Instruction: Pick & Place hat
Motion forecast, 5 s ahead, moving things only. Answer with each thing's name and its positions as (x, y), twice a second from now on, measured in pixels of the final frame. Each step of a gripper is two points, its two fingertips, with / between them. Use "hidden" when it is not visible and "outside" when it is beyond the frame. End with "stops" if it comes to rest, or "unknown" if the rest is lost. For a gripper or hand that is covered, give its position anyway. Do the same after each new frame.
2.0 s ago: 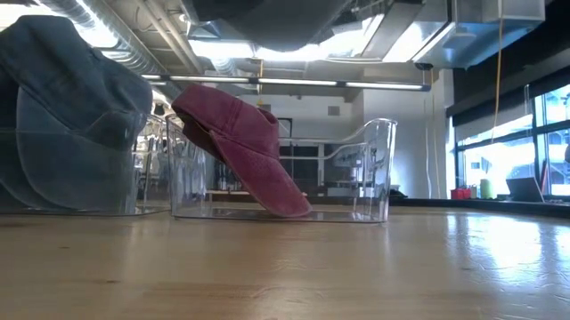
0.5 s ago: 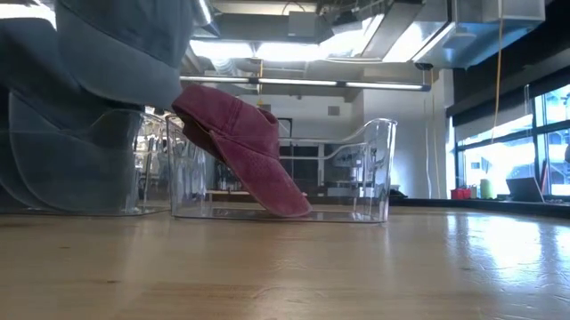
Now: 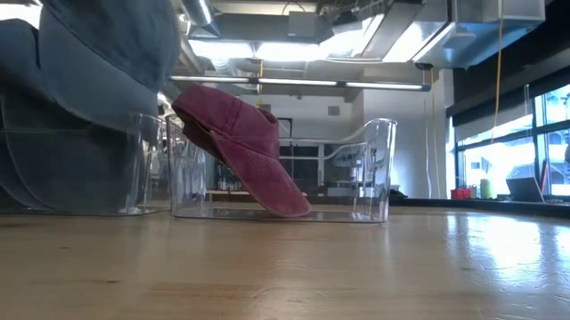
blue-gray baseball cap: (109, 53) (131, 60) (123, 70) (114, 80) (108, 88) (105, 93) (103, 96) stops
robot's left gripper: outside (184, 5)/(186, 3) (178, 14)/(182, 12) (166, 18)/(170, 16) (172, 20)/(177, 18) (123, 33)/(128, 32) (118, 51)/(125, 50) (116, 34)/(139, 29) outside outside outside
robot's right gripper: outside (348, 14)/(345, 19) (346, 12)/(343, 16) (346, 10)/(342, 15) (348, 9)/(342, 13) (347, 7)/(340, 12) (346, 10)/(340, 16) (345, 9)/(339, 15) outside/(377, 6) outside outside/(367, 2)

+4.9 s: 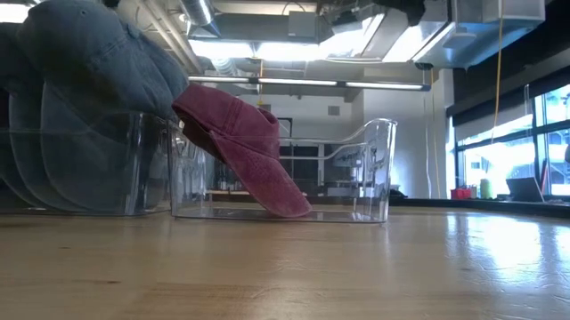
robot's left gripper: outside (146, 13)/outside (155, 49)/(146, 30) (161, 73)/(155, 57) (162, 79)/(156, 64) stops
robot's right gripper: outside outside/(390, 7) (413, 6)/(405, 23) (427, 9)/(420, 26) (434, 37)/(428, 51) (432, 72)/(427, 84) (428, 113)/(430, 122) stops

